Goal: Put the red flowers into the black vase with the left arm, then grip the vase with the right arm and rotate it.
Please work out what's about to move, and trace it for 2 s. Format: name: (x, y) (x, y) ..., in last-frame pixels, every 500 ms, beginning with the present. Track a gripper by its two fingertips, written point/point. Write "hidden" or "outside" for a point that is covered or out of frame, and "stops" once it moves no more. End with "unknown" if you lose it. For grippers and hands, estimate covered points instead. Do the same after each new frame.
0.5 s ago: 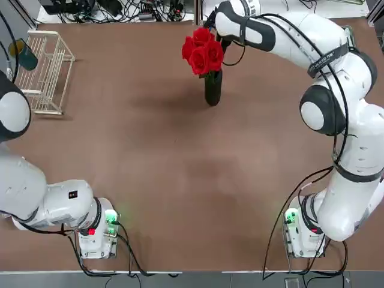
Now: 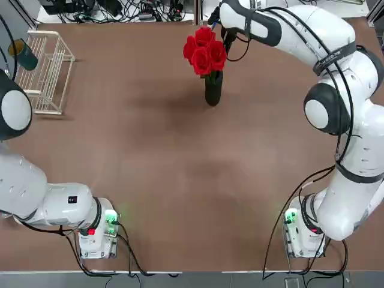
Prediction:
right gripper: (220, 68)/(214, 58) (227, 62)/(221, 52) (234, 54)/(230, 44) (253, 36)/(251, 26) (282, 14)/(281, 5)

